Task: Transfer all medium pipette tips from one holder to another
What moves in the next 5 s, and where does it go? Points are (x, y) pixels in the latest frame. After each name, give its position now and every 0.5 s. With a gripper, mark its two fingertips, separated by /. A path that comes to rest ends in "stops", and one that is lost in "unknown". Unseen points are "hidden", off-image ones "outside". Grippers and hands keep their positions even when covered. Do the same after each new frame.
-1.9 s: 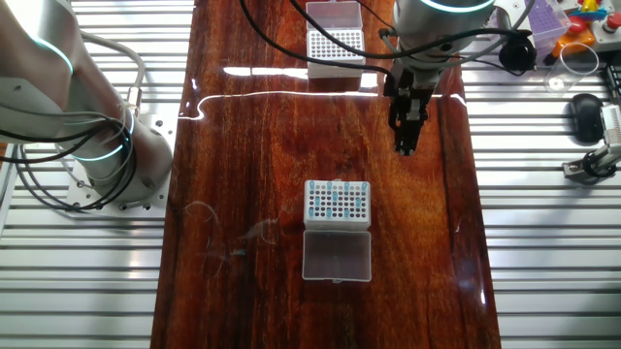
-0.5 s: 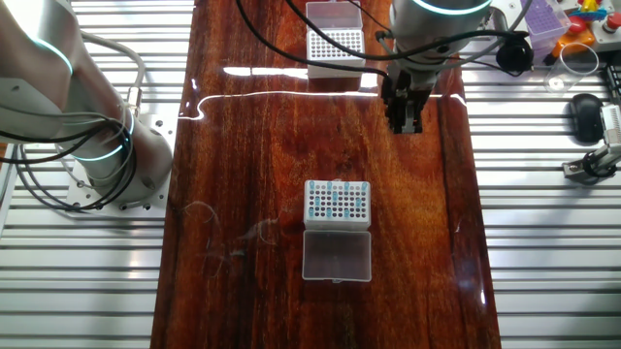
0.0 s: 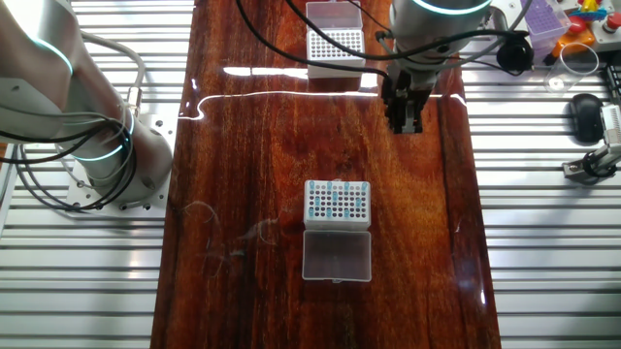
gripper: (394, 127)/(394, 127) (391, 128)/(391, 128) (387, 128)/(387, 128) (389, 128)/(389, 128) (389, 128)/(389, 128) (387, 134)/(387, 134) (379, 161)/(383, 168) (370, 165)/(375, 175) (371, 166)/(377, 175) (360, 173)/(370, 191) (360, 182)/(366, 192)

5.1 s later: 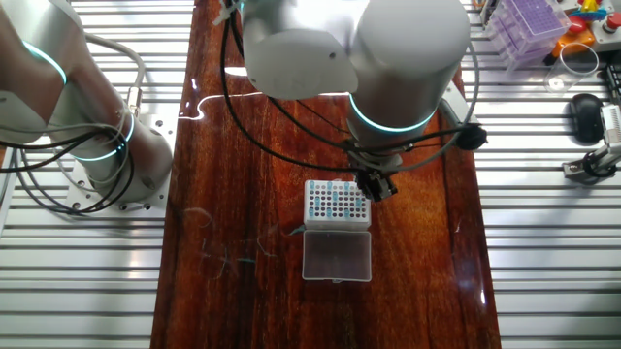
blue pipette tip: hidden hidden (360, 185) (362, 171) (364, 154) (366, 140) (358, 115) (357, 115) (348, 95) (337, 70) (325, 46)
gripper: (362, 183)/(366, 192) (362, 186)/(364, 189) (360, 178)/(362, 181) (356, 172)/(357, 175) (367, 156)/(368, 158) (363, 119)/(364, 121) (357, 105)/(357, 107) (356, 104)/(357, 107) (357, 105)/(358, 107) (342, 71)/(343, 73) (322, 31)/(322, 33)

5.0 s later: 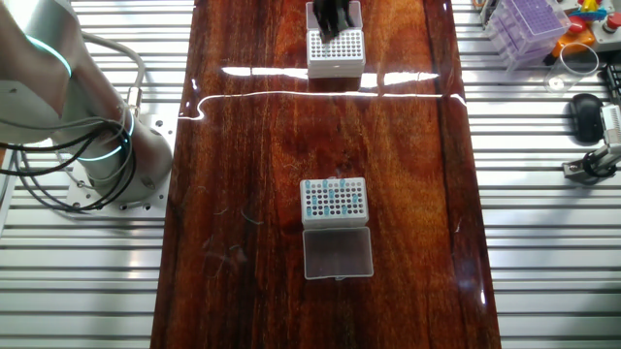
blue pipette tip: (325, 46) (323, 32) (321, 29) (320, 25) (320, 23) (320, 24) stops
gripper: (322, 31)/(322, 33) (320, 26)/(320, 28) (318, 22)/(319, 24) stops

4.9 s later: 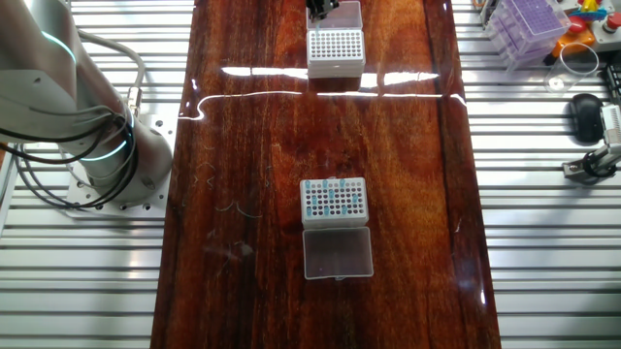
gripper: (314, 21)/(315, 23) (315, 23)/(316, 25) (317, 25)/(318, 27) (317, 24)/(318, 27) (317, 24)/(319, 27) (317, 24)/(318, 27) (317, 24)/(318, 27) (318, 23)/(319, 26) (318, 17)/(321, 24) (317, 30)/(321, 37) (314, 56)/(319, 63)

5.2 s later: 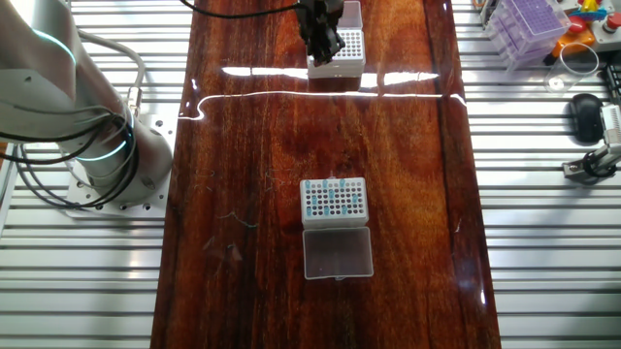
gripper: (313, 56)/(318, 64) (315, 57)/(318, 65) (324, 88)/(327, 96) (341, 125)/(345, 134) (347, 147)/(353, 156) (358, 187)/(364, 196) (358, 192)/(364, 201) (353, 194)/(359, 203) (353, 196)/(359, 205) (355, 198)/(357, 201) (361, 184)/(363, 187)

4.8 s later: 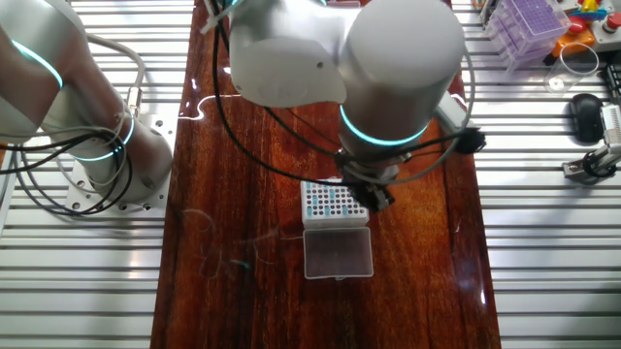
blue pipette tip: hidden hidden hidden (343, 115) (334, 101) (325, 87) (307, 47) (309, 38) (312, 34) (316, 32) (320, 29)
gripper: (358, 195)/(359, 197) (366, 174)/(367, 176) (360, 131)/(361, 133) (345, 105)/(346, 108) (344, 105)/(346, 108) (324, 80)/(326, 82) (306, 41)/(307, 43) (308, 28)/(309, 31) (310, 28)/(311, 30) (315, 25)/(317, 27) (319, 24)/(320, 26)

